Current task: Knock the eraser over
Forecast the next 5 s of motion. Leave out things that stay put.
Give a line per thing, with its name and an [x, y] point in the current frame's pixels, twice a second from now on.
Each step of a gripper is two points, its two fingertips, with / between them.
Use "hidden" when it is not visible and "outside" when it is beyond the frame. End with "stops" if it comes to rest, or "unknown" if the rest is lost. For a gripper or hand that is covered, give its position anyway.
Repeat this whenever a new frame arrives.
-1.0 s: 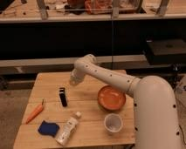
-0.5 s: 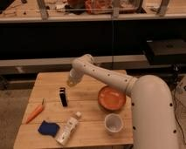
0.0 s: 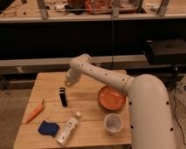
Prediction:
robot's right gripper: [67, 86]/[65, 85] [65, 86]/[63, 86] [63, 87]/[61, 86] [61, 88]/[60, 87] [60, 88]/[58, 88] [58, 89]/[57, 88] [58, 89]/[56, 89] [57, 90]/[55, 89] [56, 91]/[54, 90] [55, 91]/[54, 91] [55, 92]/[53, 91]

